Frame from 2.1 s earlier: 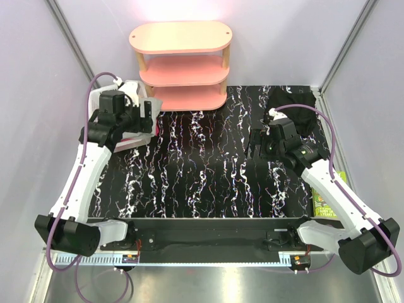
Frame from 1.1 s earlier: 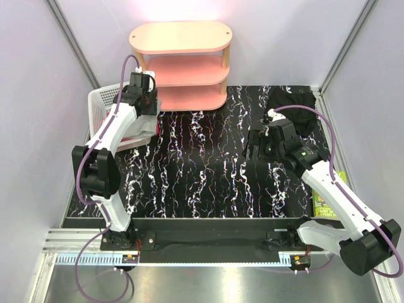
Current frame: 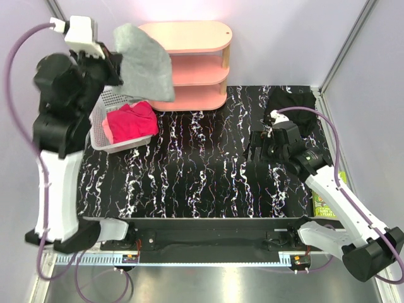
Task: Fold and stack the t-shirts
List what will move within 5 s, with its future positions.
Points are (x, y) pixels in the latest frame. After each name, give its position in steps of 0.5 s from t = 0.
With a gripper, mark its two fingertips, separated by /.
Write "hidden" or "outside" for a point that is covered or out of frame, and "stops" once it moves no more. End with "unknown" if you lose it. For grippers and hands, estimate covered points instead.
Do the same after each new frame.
grey t-shirt: (143, 65) (163, 103) (181, 143) (198, 178) (198, 178) (198, 178) (198, 178) (197, 177) (193, 183) (208, 199) (237, 197)
robot's left gripper: (122, 54)/(122, 54) (191, 141)/(191, 141) (199, 157)/(199, 157) (170, 141)/(188, 149) (157, 138)/(176, 145) (131, 139)/(151, 141) (126, 140)/(146, 142) (125, 139)/(145, 141) (125, 138)/(145, 141) (144, 140)/(162, 146) (171, 168)/(184, 181)
robot's right gripper: (244, 154)/(265, 155) (254, 150)/(276, 153) (255, 150)/(277, 154) (224, 187)/(244, 180) (202, 205)/(216, 188) (188, 212)/(200, 194) (184, 212)/(194, 199) (194, 197)/(194, 197) (180, 171)/(180, 171) (232, 150)/(232, 150) (267, 150)/(267, 150)

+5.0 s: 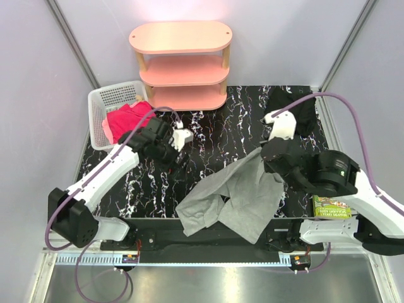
grey t-shirt: (237, 198) (242, 196) (241, 195) (237, 185) (230, 178) (224, 184) (217, 189) (218, 186) stops
robot's left gripper: (171, 166)/(185, 178) (178, 191)/(186, 208) (184, 185)/(193, 202) (187, 187)/(187, 187) (163, 139)/(163, 139) (150, 157)/(150, 157) (162, 171)/(165, 176) (152, 149)/(164, 163) (152, 193)/(158, 209) (159, 195)/(163, 212) (159, 200)/(162, 210)
robot's right gripper: (265, 150)/(265, 150) (274, 143)/(274, 143) (274, 142)/(274, 142) (275, 142)/(275, 142) (286, 141)/(286, 141) (303, 145)/(303, 145) (280, 151)/(281, 152) (265, 139)/(275, 142) (260, 172)/(271, 176) (258, 173)/(270, 178) (256, 192)/(267, 197)

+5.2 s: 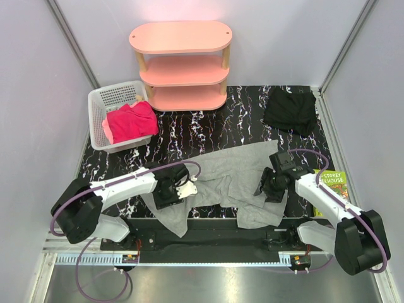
grey t-shirt: (218, 186) (218, 186) (217, 185) (213, 184) (216, 169) (218, 179) (216, 195) (208, 191) (210, 185) (212, 183) (209, 179)
robot's left gripper: (160, 199)/(162, 208) (160, 200)/(161, 205) (159, 197)/(159, 198) (140, 149)/(140, 149) (107, 112)/(108, 112) (85, 128)/(85, 129) (123, 152)/(124, 152) (145, 145)/(145, 145) (151, 131)/(151, 132) (180, 137)/(180, 137) (163, 128)/(163, 128)
robot's right gripper: (255, 194)/(265, 200) (255, 199)/(263, 204) (258, 196)/(258, 196) (276, 154)/(276, 154) (321, 136)/(321, 136) (379, 150)/(379, 150) (319, 126)/(319, 126) (288, 120)/(288, 120) (287, 115)/(287, 115) stops

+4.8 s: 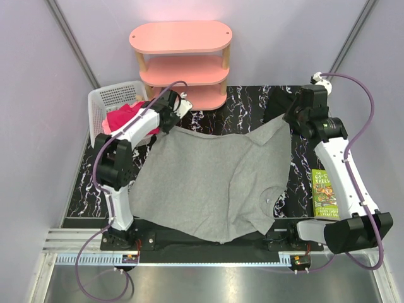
grey t-shirt: (212, 181) (203, 176) (200, 173) (210, 174) (242, 185) (214, 176) (218, 158) (226, 165) (233, 176) (229, 213) (217, 191)
white laundry basket: (119, 116) (111, 115) (106, 114) (102, 113) stops
red t-shirt: (132, 121) (123, 122) (115, 122) (110, 122) stops
robot's left gripper: (166, 129)/(167, 129) (147, 131)/(147, 131) (144, 125)/(144, 126) (128, 123)/(129, 123) (110, 149)/(111, 150) (140, 133)/(140, 133) (148, 122)/(148, 123) (138, 112)/(138, 112) (88, 146)/(88, 146) (128, 150)/(128, 151) (150, 131)/(150, 131)
robot's right gripper: (288, 113)/(288, 113) (282, 118)/(282, 118) (279, 119)/(279, 119) (294, 111)/(294, 111) (344, 147)/(344, 147) (281, 117)/(281, 117) (284, 101)/(284, 101) (288, 106)/(288, 106) (397, 169)/(397, 169) (343, 125)/(343, 125) (298, 113)/(298, 113)

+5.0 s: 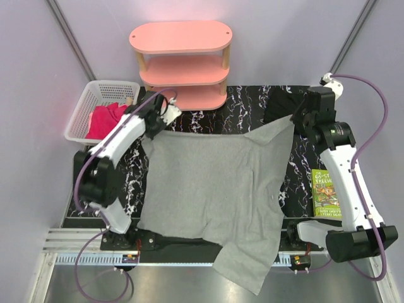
grey t-shirt: (217, 192) (211, 180) (212, 180) (213, 181) (217, 179) (219, 182) (219, 182) (218, 182) (218, 182) (218, 177) (218, 164)
robot's left gripper: (149, 134)/(149, 134) (151, 117)/(151, 118) (146, 131)/(146, 132) (146, 133)/(146, 133) (154, 129)/(156, 132) (158, 146)/(165, 155) (156, 142)/(164, 152) (152, 145)/(156, 150) (154, 147)/(154, 147) (153, 138)/(153, 138) (135, 85)/(135, 85)
robot's right gripper: (298, 114)/(298, 114) (291, 111)/(291, 111) (287, 110)/(287, 110) (290, 111)/(290, 111) (296, 109)/(296, 109) (295, 112)/(295, 112) (294, 114)/(294, 114) (294, 114)/(294, 114) (293, 113)/(293, 113) (296, 111)/(296, 111) (312, 97)/(312, 97)

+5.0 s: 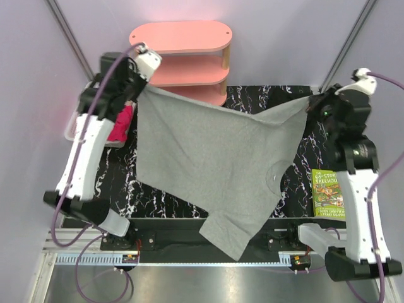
grey t-shirt: (218, 163) (237, 163) (238, 162) (240, 161) (235, 181) (215, 176) (207, 167) (206, 164) (206, 169) (206, 173) (206, 174)
robot's left gripper: (135, 85)/(135, 85) (140, 125)/(140, 125) (133, 126)/(133, 126) (119, 124)/(119, 124) (102, 133)/(102, 133) (129, 139)/(130, 139) (137, 122)/(138, 122) (139, 110)/(139, 110) (139, 128)/(139, 128) (138, 132)/(138, 132) (136, 140)/(136, 140)
robot's right gripper: (312, 97)/(312, 97) (345, 79)/(345, 79) (335, 73)/(335, 73) (354, 106)/(354, 106) (372, 111)/(372, 111) (305, 101)/(305, 101) (295, 106)/(295, 106) (288, 103)/(288, 103) (287, 113)/(287, 113) (283, 140)/(283, 140) (282, 145)/(282, 145)

